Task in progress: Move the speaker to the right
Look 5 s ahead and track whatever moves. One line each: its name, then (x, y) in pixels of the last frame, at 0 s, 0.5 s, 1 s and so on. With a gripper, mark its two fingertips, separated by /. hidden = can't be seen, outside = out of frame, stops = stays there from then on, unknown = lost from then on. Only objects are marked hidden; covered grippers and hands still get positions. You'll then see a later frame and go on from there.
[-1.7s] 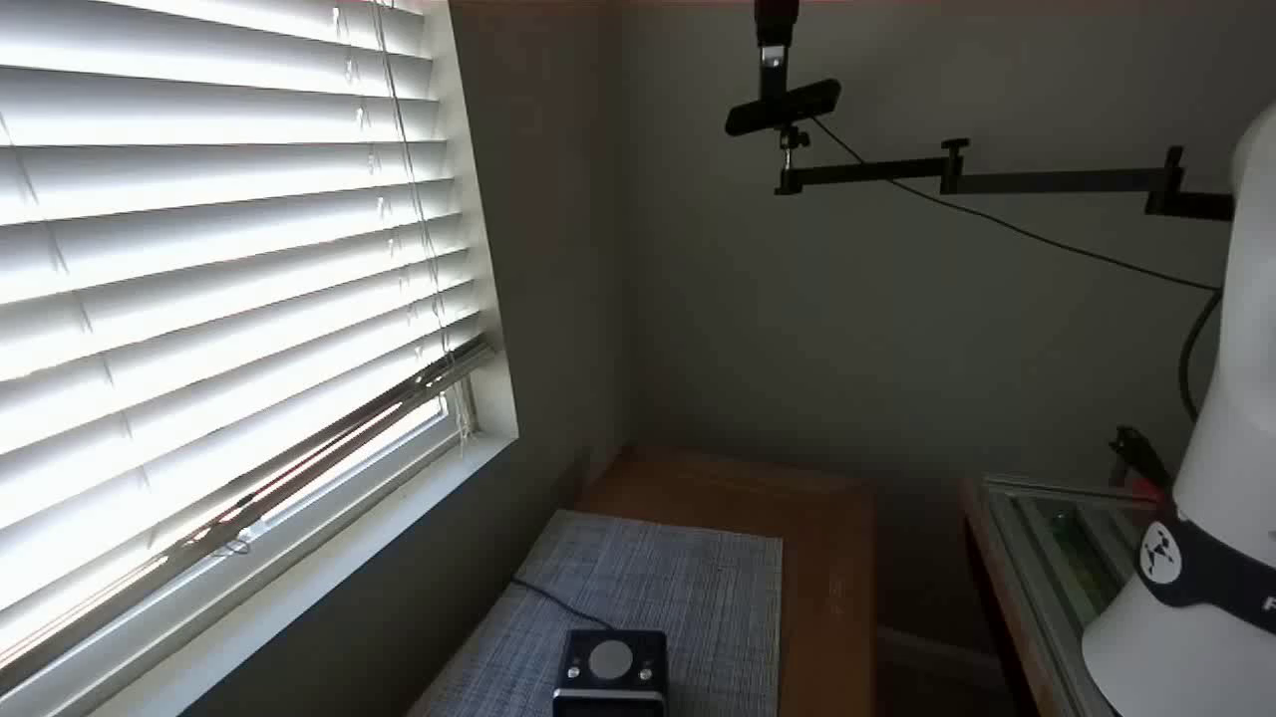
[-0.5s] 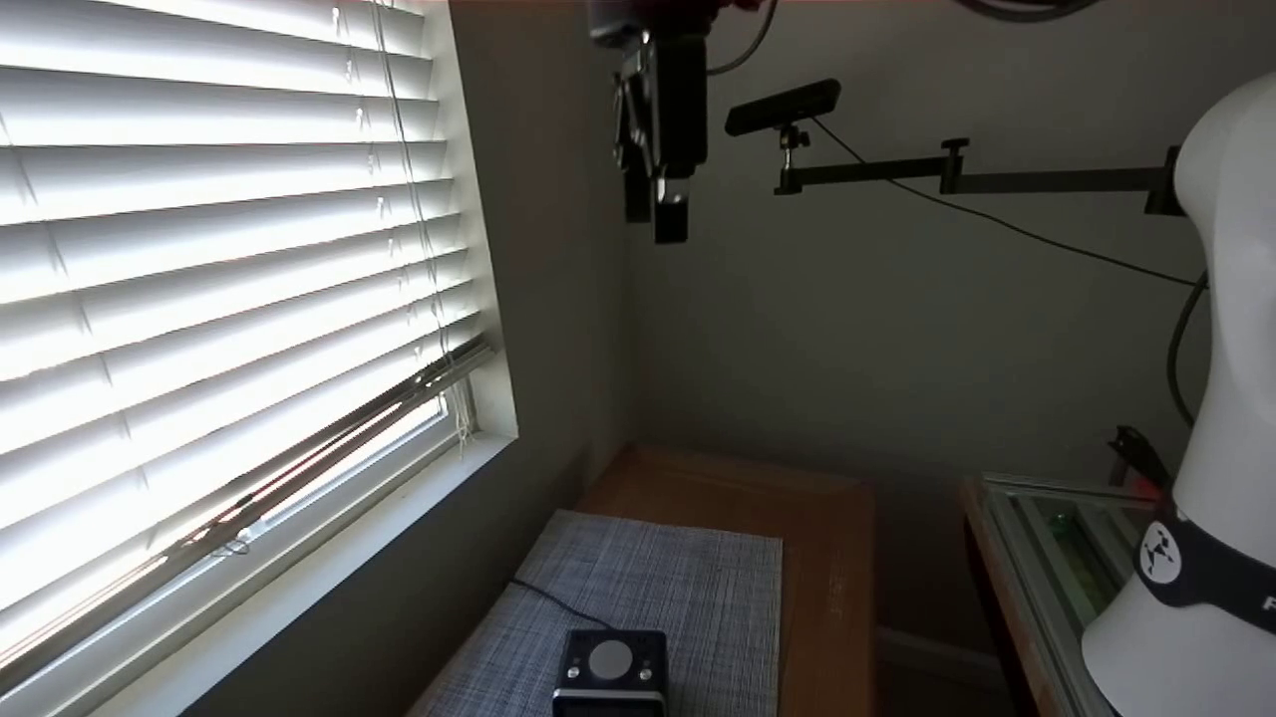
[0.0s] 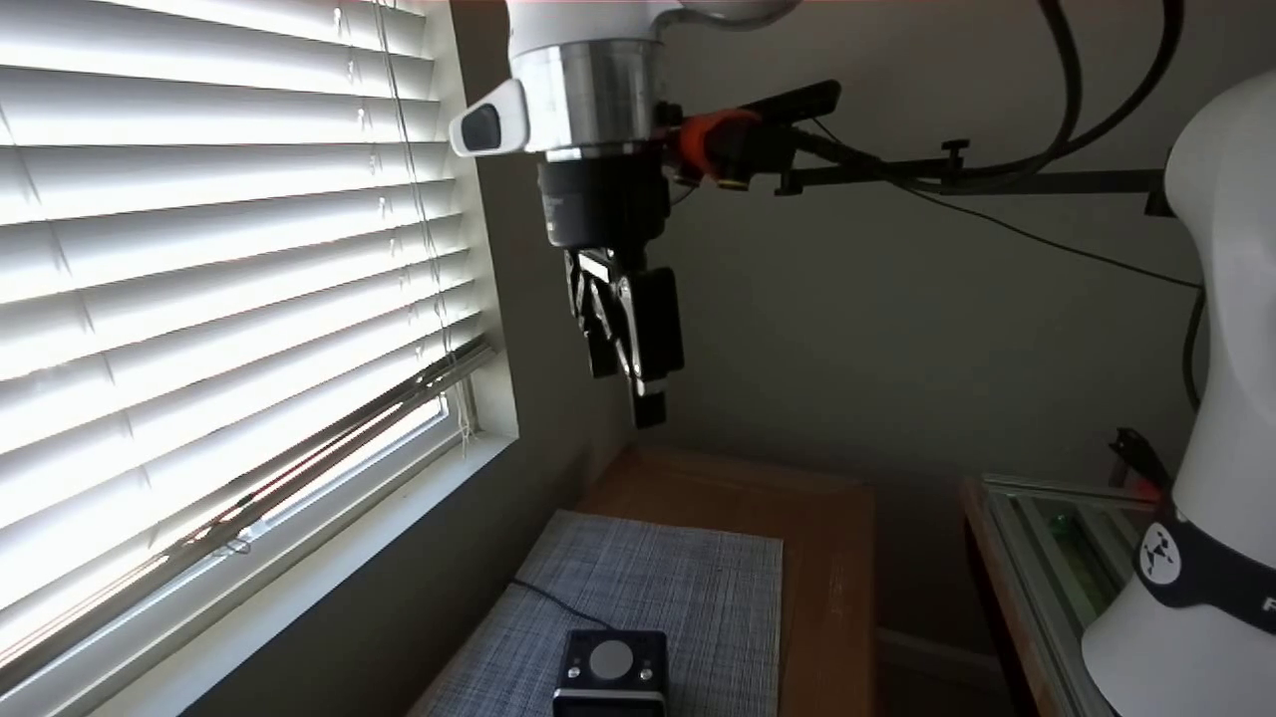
gripper: (606, 371)/(646, 416) (608, 384)/(647, 430) (613, 477)/(637, 542) (622, 551)/(642, 631) (619, 584)/(632, 667) (612, 594)/(622, 674) (609, 612)/(619, 692) (604, 622)/(612, 701) (605, 630)/(611, 710) (606, 640)/outside (603, 642)/outside

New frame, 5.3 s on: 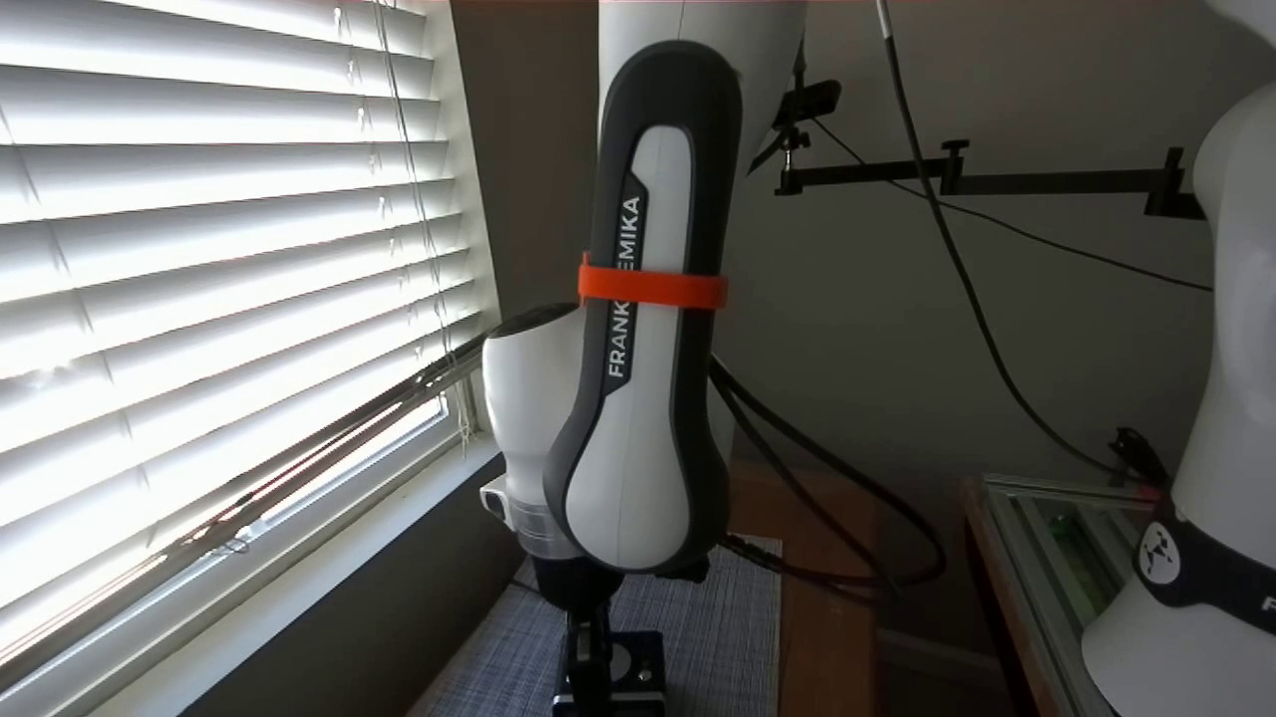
black cube speaker: (608, 685) (592, 676) (585, 628) (588, 605) (609, 565) (635, 485) (645, 452) (646, 446) (650, 444) (652, 409) (655, 426)
gripper: (602, 646)/(602, 714) (593, 642)/(593, 709) (564, 574)/(574, 630) (571, 561)/(584, 616) (584, 541)/(597, 592) (617, 442)/(644, 476) (622, 418)/(655, 446) (621, 418)/(655, 446) (625, 417)/(658, 445) (628, 386)/(665, 409) (633, 406)/(675, 425)

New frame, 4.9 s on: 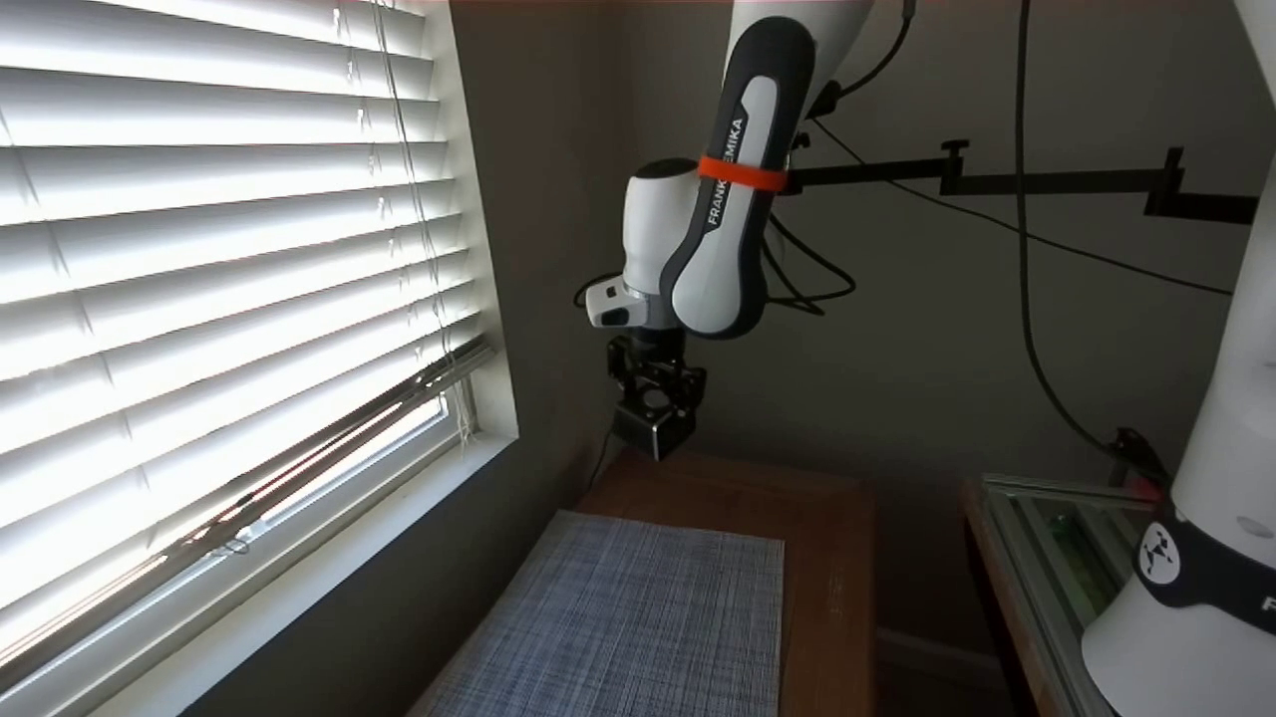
black cube speaker: (654, 424) (661, 437) (667, 452) (667, 460) stops
gripper: (632, 403)/(673, 422) (639, 419)/(682, 434) (644, 436)/(687, 449) (645, 451)/(688, 464) (647, 455)/(689, 466) (632, 436)/(682, 450) (630, 400)/(675, 417) (642, 395)/(670, 411) (650, 403)/(655, 411) (661, 418)/(662, 418) (673, 433)/(673, 433)

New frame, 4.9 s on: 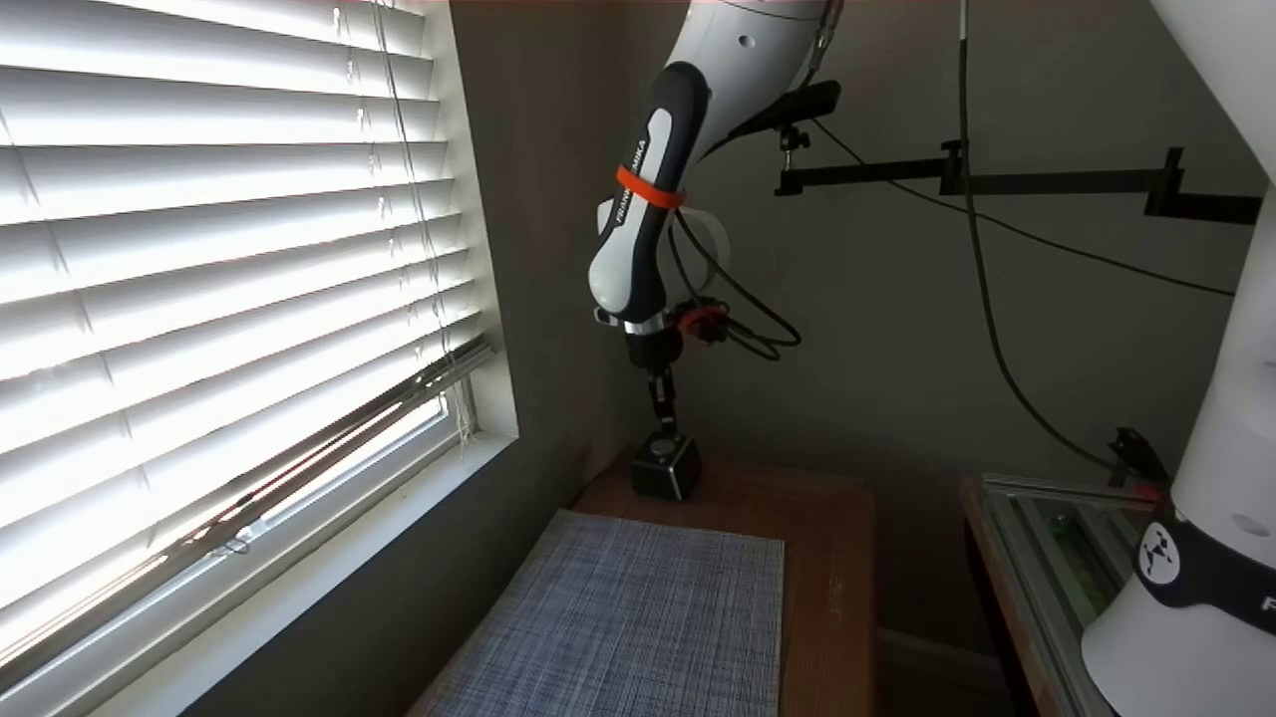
gripper: (672, 431)/(672, 431) (675, 442)/(675, 442) (670, 443)/(670, 443) (669, 445)/(669, 446) (669, 446)/(669, 446) (669, 446)/(669, 446) (671, 443)/(671, 443) (667, 424)/(664, 432) (676, 402)/(668, 425) (685, 380)/(674, 407) (694, 368)/(682, 394)

